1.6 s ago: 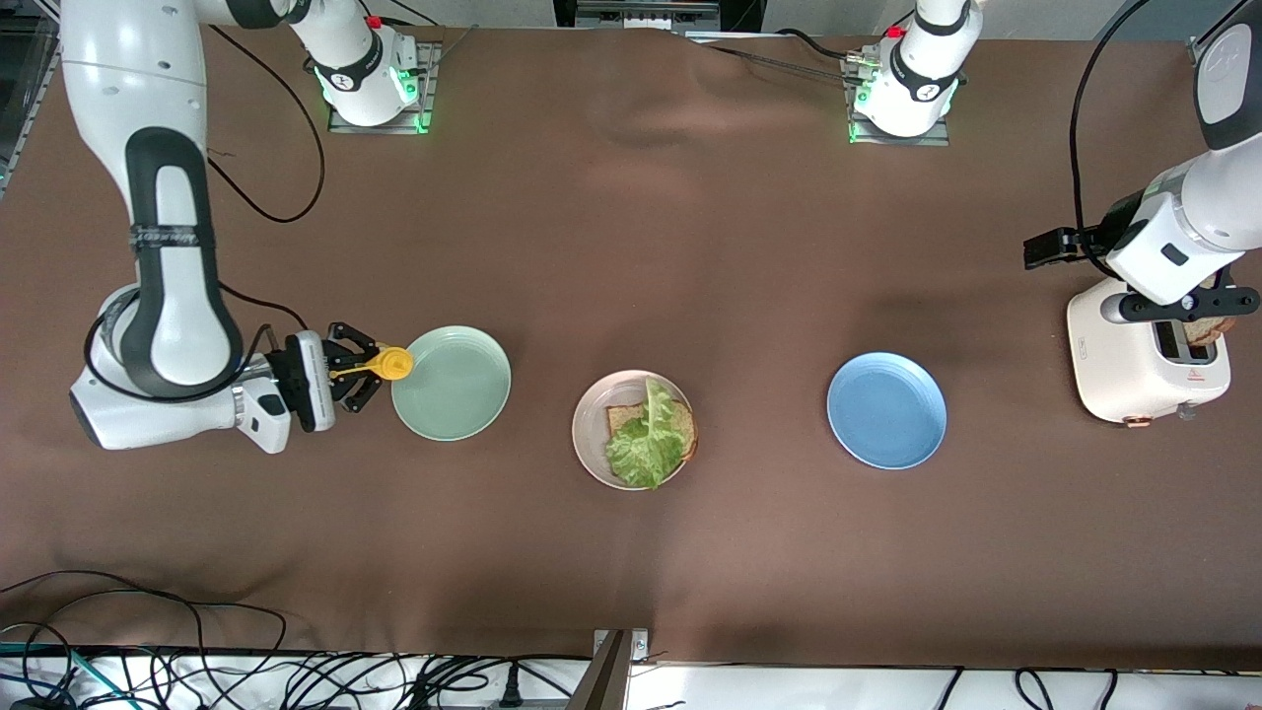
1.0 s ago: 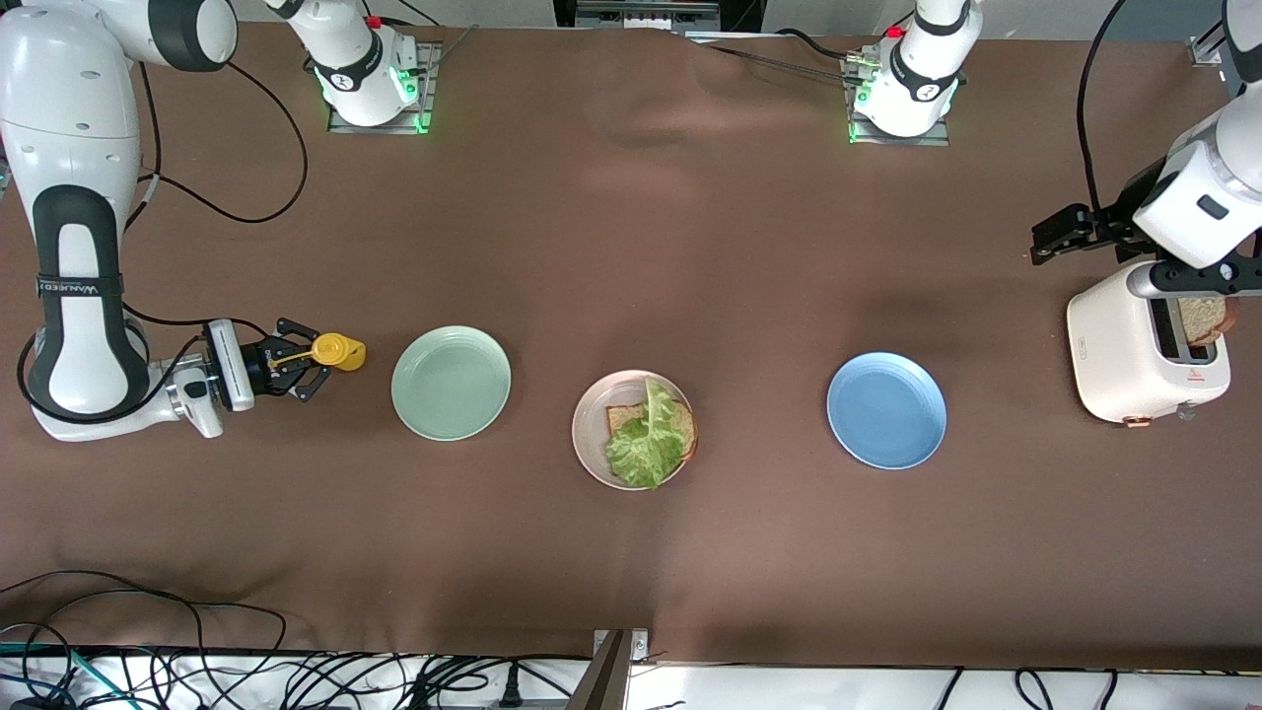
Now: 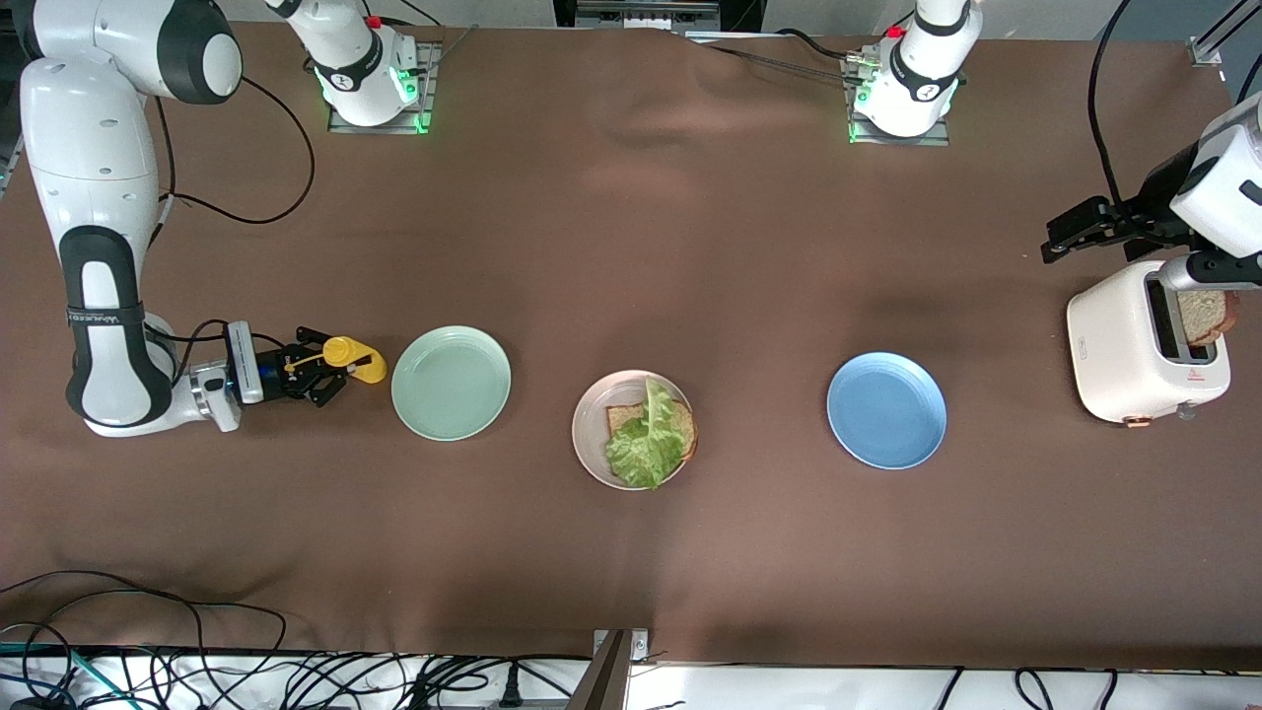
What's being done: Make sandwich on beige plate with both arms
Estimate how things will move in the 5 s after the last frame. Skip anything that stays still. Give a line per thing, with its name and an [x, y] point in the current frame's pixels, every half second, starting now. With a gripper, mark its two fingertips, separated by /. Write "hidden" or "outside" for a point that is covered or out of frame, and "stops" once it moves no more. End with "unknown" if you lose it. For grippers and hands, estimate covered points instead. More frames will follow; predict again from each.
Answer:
slice of bread: [1205, 318] [1205, 318] [1205, 318] [1205, 318] [1205, 314] [1205, 306] [1205, 306] [1205, 305] [1205, 304] [1178, 305] [1077, 315]
robot's left gripper: [1047, 253]/[1123, 252] [1042, 254]/[1118, 253] [1042, 260]/[1118, 261] [1094, 290]/[1167, 290] [1178, 290]/[1249, 296] [1217, 298]/outside [1206, 298]/[1260, 309] [1198, 304]/[1221, 309] [1205, 305]/[1212, 307] [1207, 298]/[1212, 298] [1135, 303]/[1140, 304]
robot's right gripper: [370, 357]/[368, 350] [345, 380]/[338, 339] [289, 387]/[283, 335] [210, 370]/[210, 311] [167, 356]/[188, 300] [154, 335]/[205, 295] [146, 314]/[215, 293] [142, 297]/[213, 294] [121, 294]/[193, 295] [70, 265]/[146, 269] [50, 256]/[126, 261]

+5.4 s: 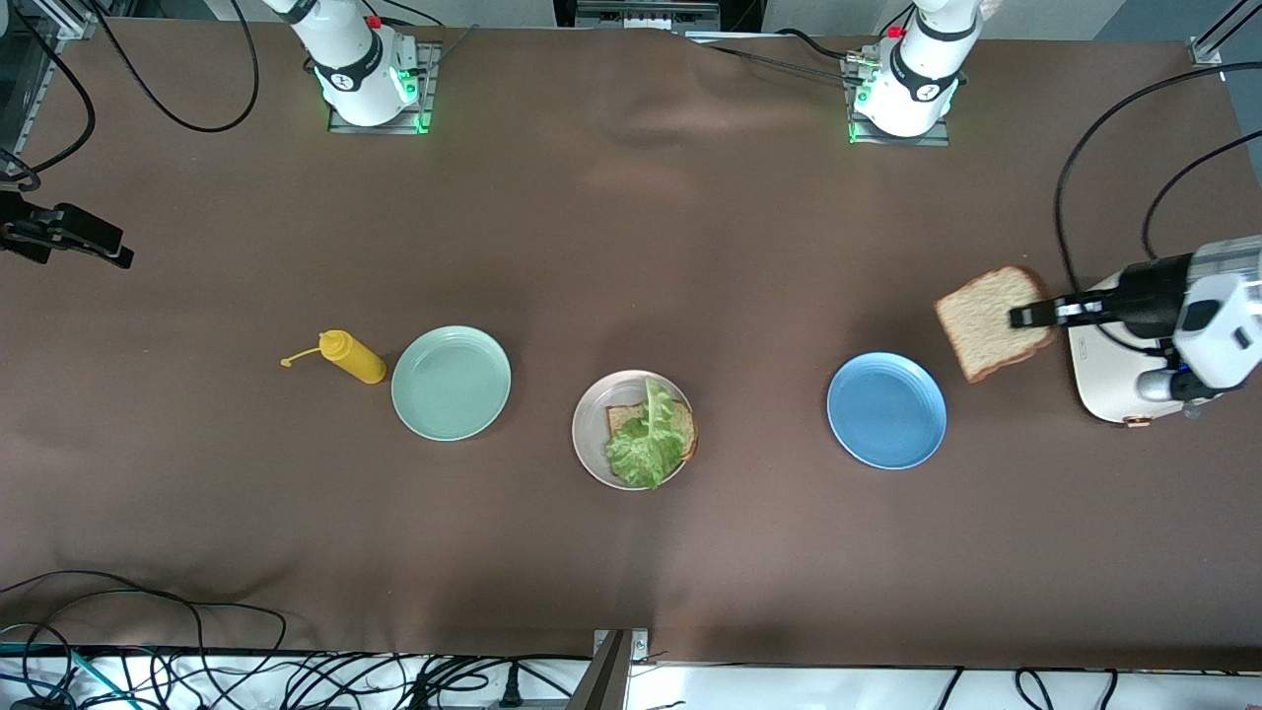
slice of bread: [994, 323] [847, 367] [712, 396] [647, 415] [633, 423] stops
robot's left gripper: [1015, 315]/[1020, 315] [860, 364]/[865, 363] [718, 393]/[723, 393] [655, 408]/[659, 408] [637, 418]/[641, 417] [624, 420]/[628, 419] [621, 422]/[634, 420] [638, 444]/[679, 436] [686, 469]/[728, 459] [777, 457]/[827, 446] [871, 423]/[926, 411]
robot's right gripper: [48, 256]/[125, 261] [45, 255]/[124, 259] [57, 247]/[136, 248] [47, 246]/[128, 248] [44, 246]/[125, 248] [44, 245]/[126, 247] [41, 245]/[123, 246] [22, 242]/[105, 245] [21, 242]/[104, 245] [20, 241]/[104, 245] [5, 238]/[88, 244]

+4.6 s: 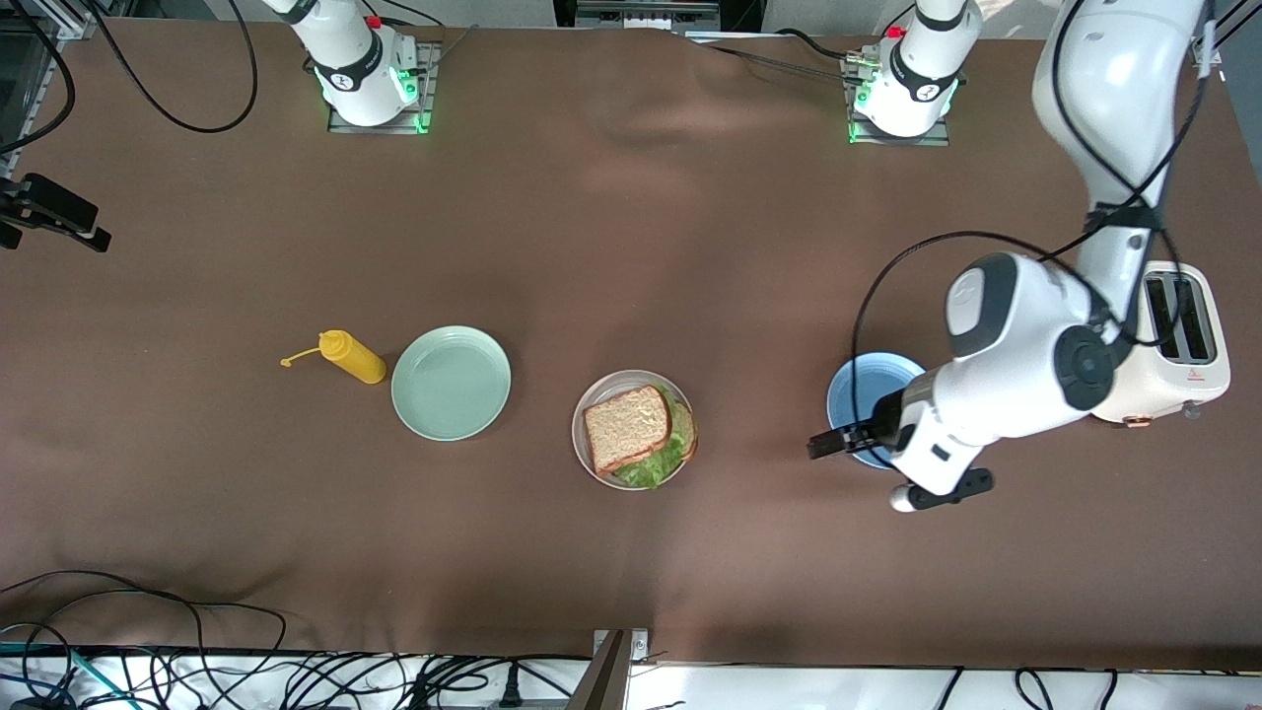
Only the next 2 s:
robot's left gripper: [810, 450]/[862, 439] [902, 410]/[959, 401] [986, 368]/[1051, 364] [1024, 300]/[1097, 297] [1044, 284]/[1115, 278]

